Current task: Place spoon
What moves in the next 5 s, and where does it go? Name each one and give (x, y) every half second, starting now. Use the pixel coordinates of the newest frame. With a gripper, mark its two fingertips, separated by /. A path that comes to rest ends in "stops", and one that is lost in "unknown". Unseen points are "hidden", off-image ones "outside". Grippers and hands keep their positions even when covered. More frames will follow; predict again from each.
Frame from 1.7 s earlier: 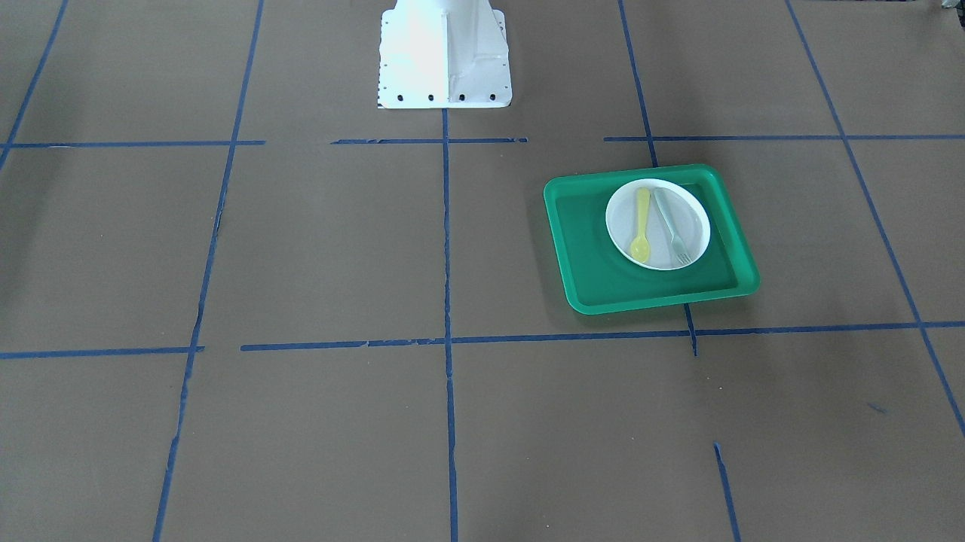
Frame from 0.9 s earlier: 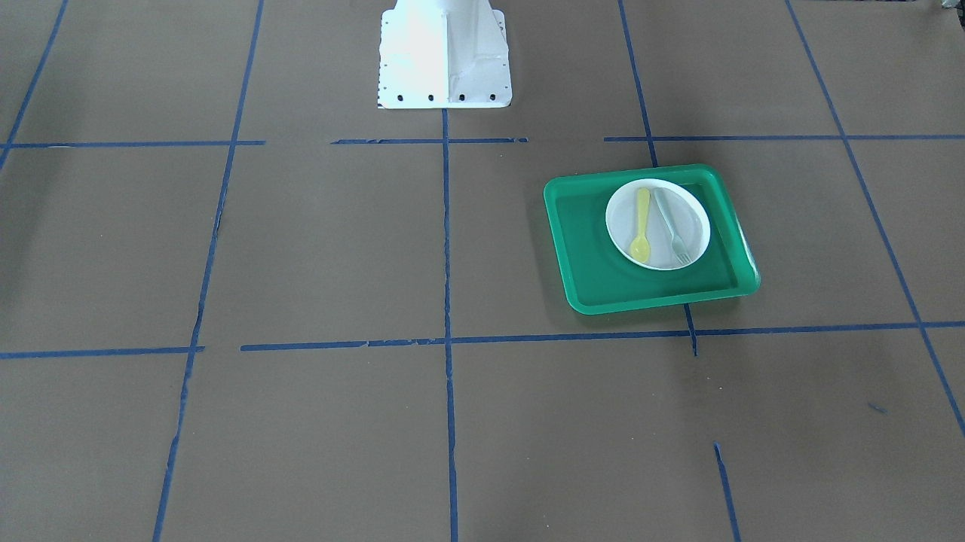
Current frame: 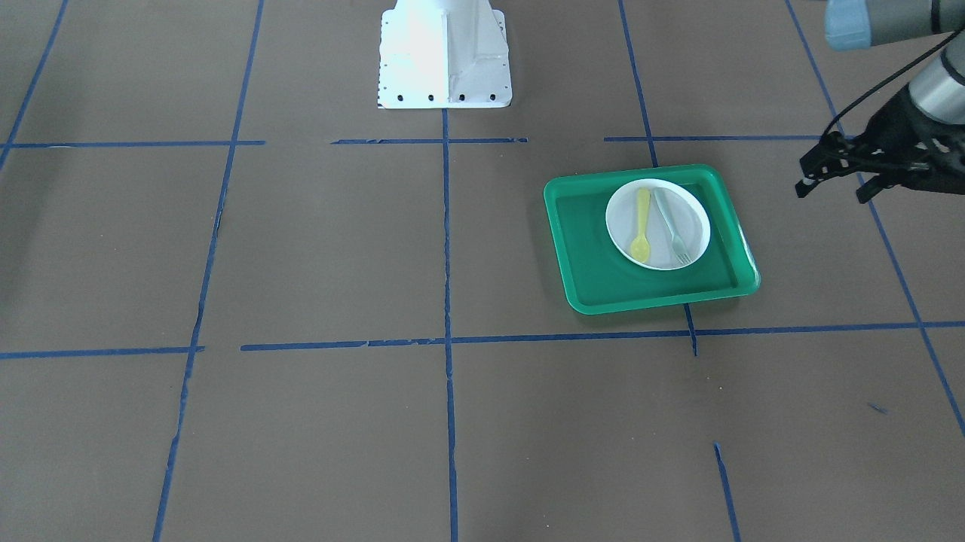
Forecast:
robot's left gripper: (872, 199)/(814, 193) (744, 216)/(688, 209) (687, 244)/(636, 239) (674, 244)/(631, 240) (663, 239)/(626, 235) (658, 237)/(624, 234) (655, 237)/(626, 234) (652, 236)/(627, 234) (645, 236)/(631, 234) (643, 234)/(635, 233) (653, 210)/(644, 210)

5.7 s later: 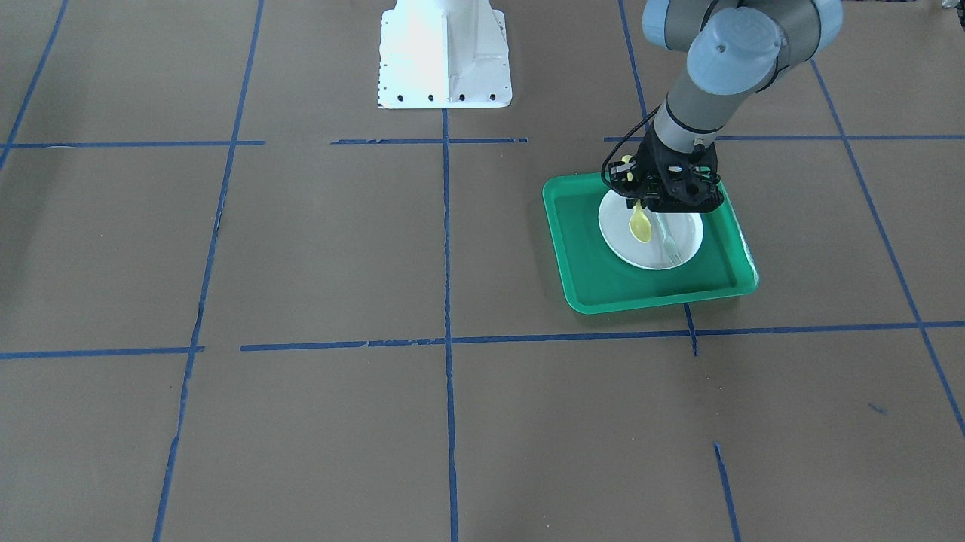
yellow plastic spoon: (635, 203) (603, 231) (591, 235) (585, 235) stops
robot's left gripper: (618, 213)/(609, 214) (603, 236)/(594, 236) (595, 243)/(587, 243) (590, 240)/(581, 240) (614, 239)/(572, 239) (685, 231)/(626, 228) (864, 240)/(791, 234) outside outside outside outside

